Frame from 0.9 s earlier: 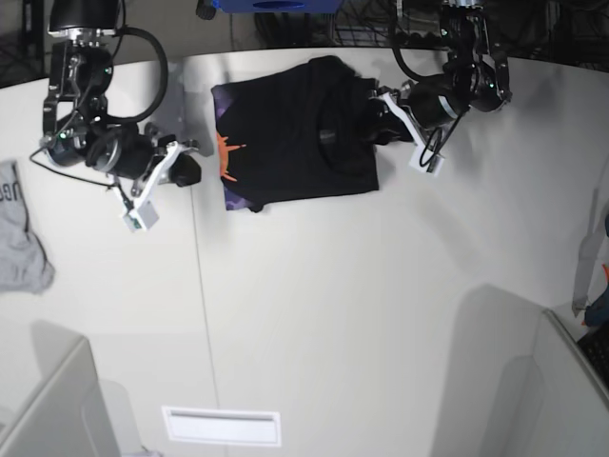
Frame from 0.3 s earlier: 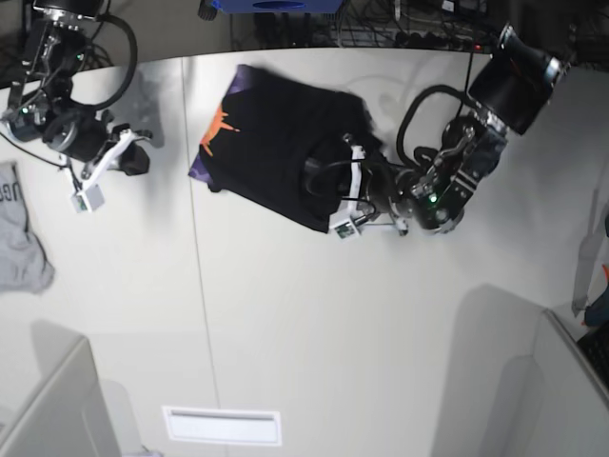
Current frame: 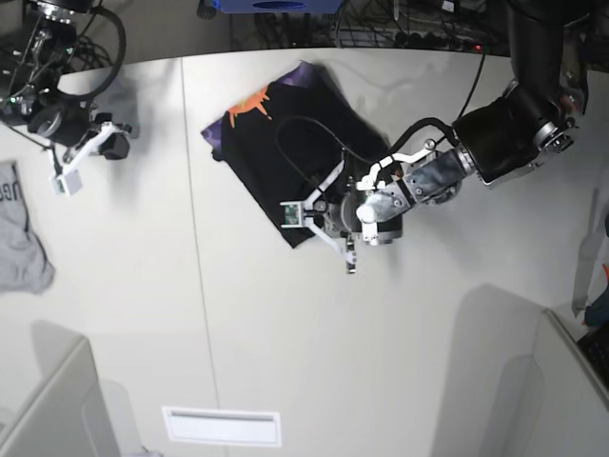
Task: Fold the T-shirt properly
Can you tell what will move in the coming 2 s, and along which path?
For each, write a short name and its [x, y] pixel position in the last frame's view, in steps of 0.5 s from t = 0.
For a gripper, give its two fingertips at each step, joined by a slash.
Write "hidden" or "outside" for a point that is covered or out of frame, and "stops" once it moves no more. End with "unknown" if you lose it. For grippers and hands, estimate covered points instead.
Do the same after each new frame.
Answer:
black T-shirt with orange and purple print: [296, 152] [284, 154] stops
robot's left gripper: [327, 212]/[327, 208] [285, 212]/[287, 208] [278, 217]/[280, 213] [273, 304]/[276, 267] [395, 206]/[395, 205]
robot's right gripper: [123, 162]/[122, 162] [135, 145]/[135, 145] [137, 144]/[136, 144] [137, 142]/[137, 142] [113, 141]/[113, 141]

